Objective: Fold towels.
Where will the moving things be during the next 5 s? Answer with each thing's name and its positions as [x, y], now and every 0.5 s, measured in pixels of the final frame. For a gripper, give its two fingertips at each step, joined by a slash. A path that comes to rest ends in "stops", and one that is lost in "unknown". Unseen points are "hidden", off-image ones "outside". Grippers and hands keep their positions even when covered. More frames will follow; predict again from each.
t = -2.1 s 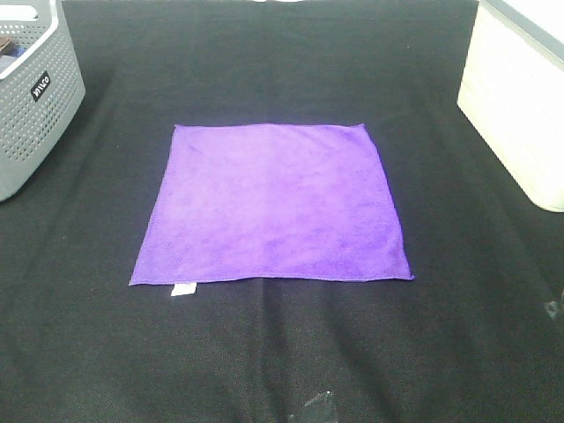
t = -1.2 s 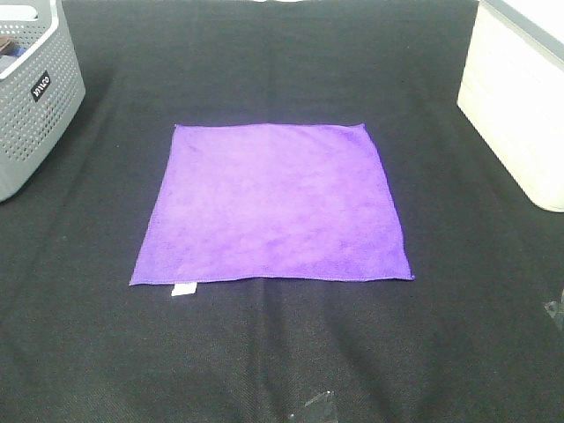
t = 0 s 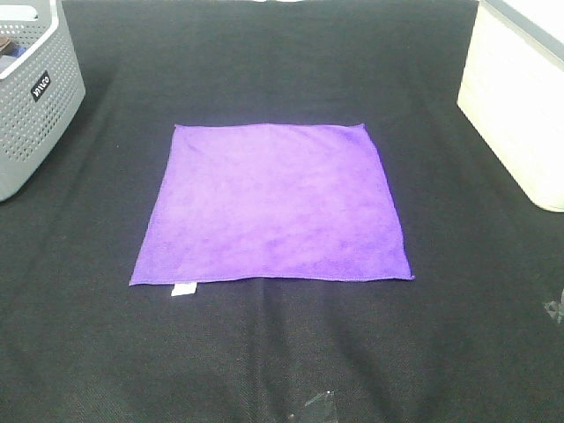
left gripper: outside outside outside outside outside outside [60, 177]/[13, 209] [104, 187]/[44, 220] [126, 204]/[68, 232] [142, 225]/[84, 248] [145, 237]/[88, 259]
right gripper: outside outside outside outside outside [459, 160]/[529, 188] [417, 153]/[480, 196] [437, 152]/[493, 195] [428, 171]/[485, 213] [417, 194]/[470, 232] [404, 221]/[450, 260]

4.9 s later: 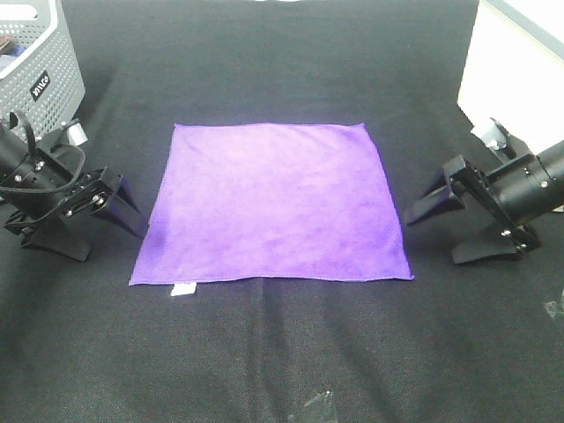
purple towel: [272, 204] [272, 204] [271, 204] [272, 204] [272, 205] [271, 211] [271, 183] [271, 164] [272, 155] [273, 153] [272, 157]
left gripper: [144, 237]/[86, 259] [149, 239]/[94, 258] [200, 250]/[150, 263] [190, 265]/[163, 269] [181, 276]/[175, 277] [167, 280]/[161, 281] [167, 206]/[162, 208] [180, 141]/[176, 143] [197, 136]/[192, 138] [198, 138]/[192, 139] [204, 138]/[182, 141]
right gripper: [406, 222]/[454, 261] [399, 218]/[439, 259] [344, 238]/[388, 265] [344, 256]/[377, 264] [366, 271]/[373, 270] [372, 279]/[379, 279] [370, 201]/[377, 201] [357, 139]/[362, 138] [348, 126]/[354, 125] [350, 125]/[356, 124] [351, 138]/[375, 138]

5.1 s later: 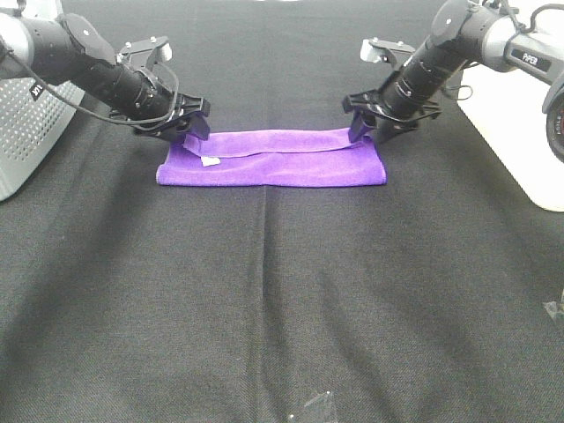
purple towel: [272, 159] [272, 159] [272, 159] [272, 159] [272, 159] [276, 159] [282, 159] [261, 156] [254, 155] [276, 156] [286, 157]
left gripper: [206, 138]/[179, 142] [177, 126]/[138, 127] [159, 125]/[115, 127] [174, 143]/[133, 151] [190, 155]/[153, 167] [209, 158]/[181, 166] [212, 172]/[203, 170] [186, 155]/[180, 154] [195, 137]/[189, 137] [247, 129]/[242, 130] [276, 130]/[272, 131]
right gripper: [352, 141]/[380, 142] [370, 116]/[409, 118] [388, 98]/[433, 101] [398, 107]/[447, 111] [406, 113]/[457, 117] [406, 113]/[457, 117] [406, 114]/[457, 117] [407, 111]/[457, 114] [408, 104]/[459, 107] [414, 85]/[466, 88] [420, 66]/[472, 70]

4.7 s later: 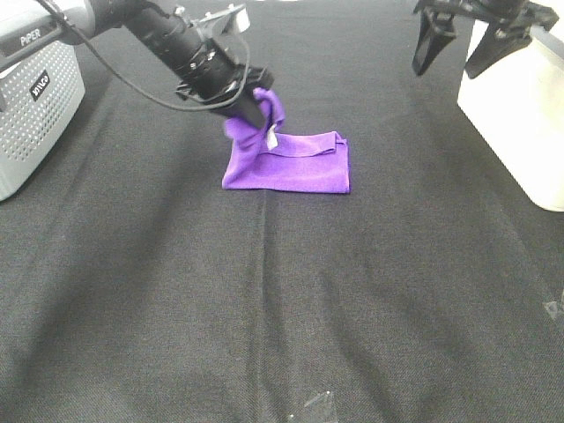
purple towel: [283, 155] [288, 158] [290, 158] [293, 158] stops
left gripper: [263, 124]/[258, 125] [283, 133]/[279, 134] [269, 116]/[250, 116] [252, 98]/[217, 96] [234, 79]/[184, 76] outside outside outside outside outside outside
right gripper: [418, 74]/[470, 77] [421, 62]/[474, 66] [423, 56]/[477, 58] [424, 49]/[479, 51] [426, 43]/[482, 44] outside outside outside outside outside outside

